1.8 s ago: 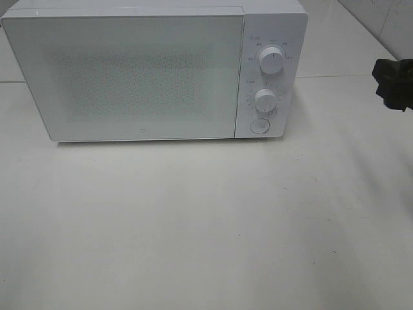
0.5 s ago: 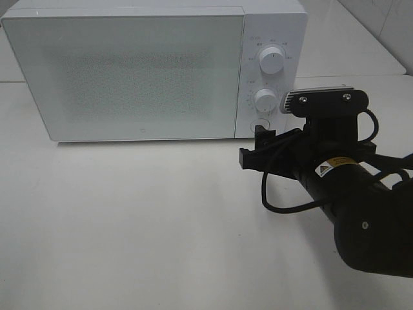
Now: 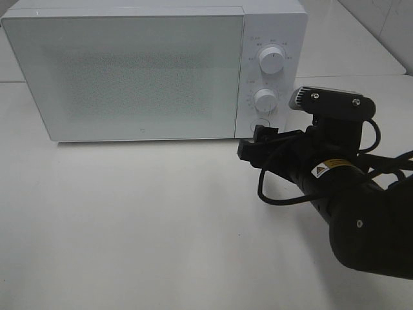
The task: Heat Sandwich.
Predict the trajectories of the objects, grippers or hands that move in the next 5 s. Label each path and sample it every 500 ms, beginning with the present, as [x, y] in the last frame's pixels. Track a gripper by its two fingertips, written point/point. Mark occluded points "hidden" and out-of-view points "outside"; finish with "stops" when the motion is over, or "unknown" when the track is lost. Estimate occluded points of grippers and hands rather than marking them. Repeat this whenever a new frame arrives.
white microwave door: [131, 77] [131, 77] [131, 77] [131, 77] [131, 77] [131, 77] [131, 77] [131, 77] [131, 77] [131, 77] [108, 107]
black robot gripper: [268, 139]/[274, 140] [271, 137]/[274, 141] [279, 142]/[279, 148] [274, 144]/[274, 149] [260, 141]/[260, 146] [261, 135]/[261, 140] [262, 130]/[262, 135] [262, 126]/[262, 131] [260, 125]/[260, 129] stops

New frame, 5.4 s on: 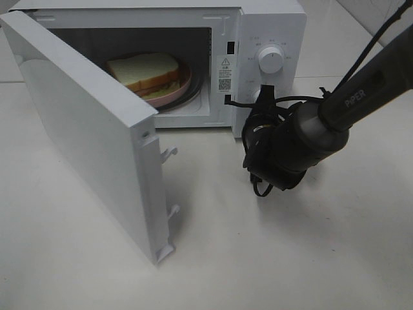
white microwave door: [89, 132] [83, 136] [78, 140] [74, 142] stops
black robot gripper: [257, 123]/[257, 127] [258, 123]/[258, 128] [259, 124]/[259, 129] [253, 127]/[253, 132] [236, 134]/[237, 140] [238, 181]/[242, 188] [267, 197]/[276, 206] [283, 206]/[299, 202] [297, 202]/[336, 181] [298, 195]/[339, 165] [296, 191]/[329, 155]

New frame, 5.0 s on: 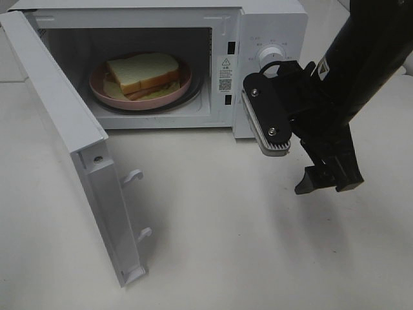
pink plate with sandwich: [141, 81] [141, 81] [141, 81] [141, 81] [141, 81] [141, 81] [139, 80] [137, 78] [136, 76] [148, 79] [152, 81]
black robot gripper: [296, 191]/[329, 155] [269, 160]/[300, 125] [231, 140]/[257, 107] [205, 127]/[225, 94] [185, 122]/[201, 88] [173, 120]/[188, 85] [167, 117]/[180, 83] [163, 113]/[173, 82] [158, 110]/[166, 81] [162, 103]/[166, 87] [171, 101]/[172, 88]

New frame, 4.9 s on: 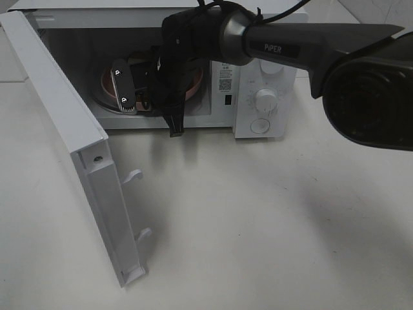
pink plate with sandwich: [152, 80] [154, 86] [152, 89] [154, 95] [153, 95] [183, 114] [213, 133] [256, 153] [301, 172] [347, 187] [393, 191]
black robot gripper: [169, 100]/[171, 87] [177, 103]/[176, 89] [183, 106]/[179, 91] [190, 111]/[184, 97] [199, 112]/[194, 97] [232, 136]/[229, 119] [264, 160]/[264, 141] [306, 201]/[301, 187] [349, 241]/[340, 228] [390, 266]/[382, 251] [412, 278]/[407, 261]

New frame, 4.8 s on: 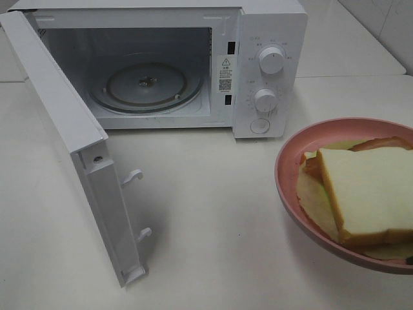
pink plate with sandwich: [376, 195] [412, 184] [412, 173] hidden hidden hidden hidden [412, 219] [412, 222] [412, 226] [412, 226]
black robot gripper: [412, 278]/[407, 261] outside outside outside outside outside outside [400, 224]/[410, 217] [385, 228]/[396, 222] [375, 232]/[388, 225] [356, 239]/[392, 223]

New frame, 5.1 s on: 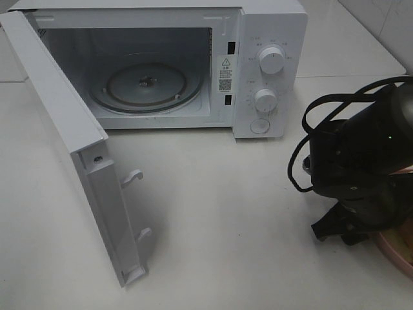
black robot gripper: [352, 240]/[394, 223] [343, 225]/[398, 208] [355, 207]/[410, 191] [386, 194]/[412, 184] [404, 186]/[412, 181] outside outside outside outside outside outside

